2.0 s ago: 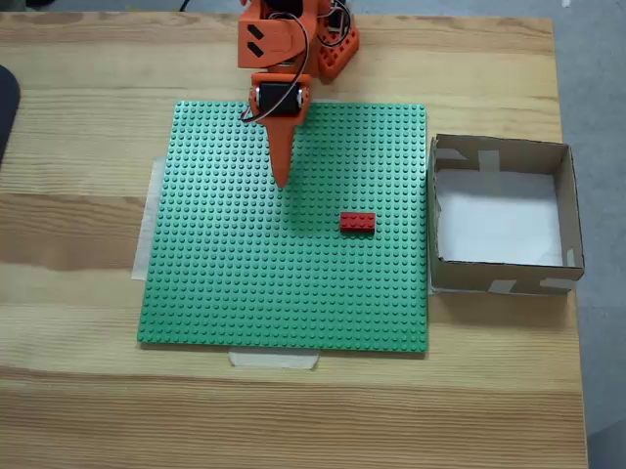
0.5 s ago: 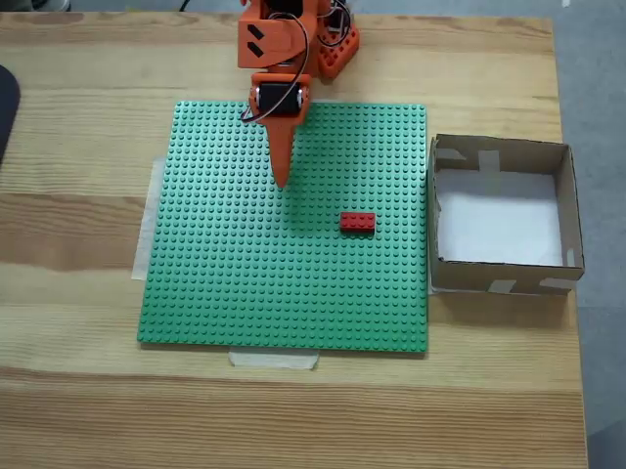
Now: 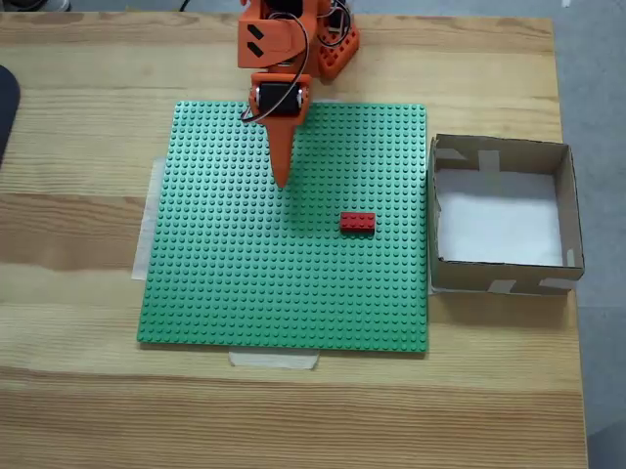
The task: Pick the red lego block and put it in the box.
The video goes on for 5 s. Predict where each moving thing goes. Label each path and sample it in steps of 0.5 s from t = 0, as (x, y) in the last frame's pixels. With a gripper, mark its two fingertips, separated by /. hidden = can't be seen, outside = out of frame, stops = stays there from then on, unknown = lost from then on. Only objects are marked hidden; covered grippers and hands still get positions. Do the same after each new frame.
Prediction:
orange robot gripper: (281, 187)/(282, 184) (281, 187)/(282, 184) (281, 187)/(282, 184) (281, 187)/(282, 184) (281, 187)/(282, 184) (283, 185)/(283, 182) (284, 183)/(285, 179) (305, 185)/(306, 179) (327, 192)/(328, 182) (336, 207)/(338, 187) (346, 222)/(348, 192)

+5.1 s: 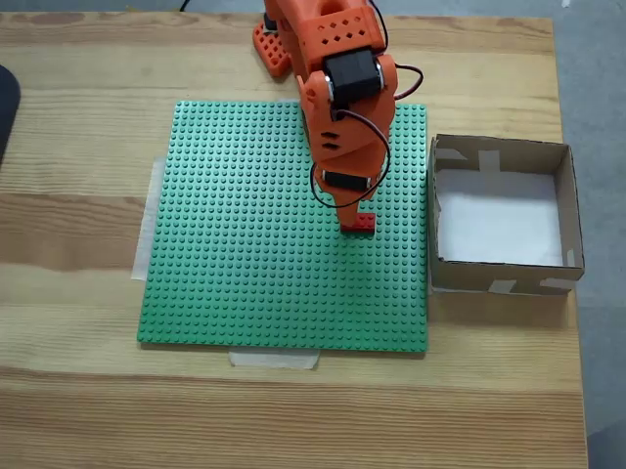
red lego block: (357, 222) (357, 222) (357, 222) (357, 222) (357, 222) (357, 222) (357, 222) (358, 222) (358, 223) (368, 225) (406, 218)
orange robot gripper: (348, 226)/(351, 193) (349, 233)/(352, 201) (350, 238)/(352, 207) (351, 241)/(352, 211) (354, 246)/(354, 214) (357, 246)/(356, 216) (361, 242)/(358, 216) (360, 238)/(358, 216) (360, 233)/(358, 217) (369, 235)/(367, 218) (408, 230)/(403, 211)

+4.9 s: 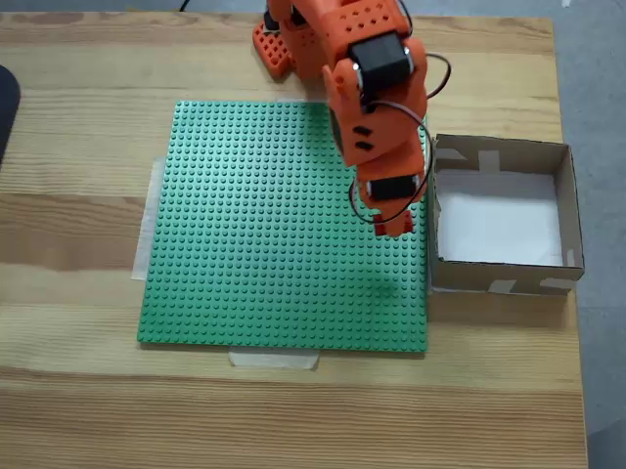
red lego block: (393, 224) (455, 196) (497, 168) (494, 188) (495, 240) (496, 252) stops
orange robot gripper: (395, 235)/(391, 217) (460, 207)/(451, 190) (504, 178)/(492, 162) (505, 184)/(488, 162) (509, 190)/(486, 165) (476, 184)/(463, 167) (368, 187)/(364, 181) (325, 188)/(324, 183) (302, 187)/(302, 183) (279, 186)/(280, 183) (278, 186)/(279, 183)

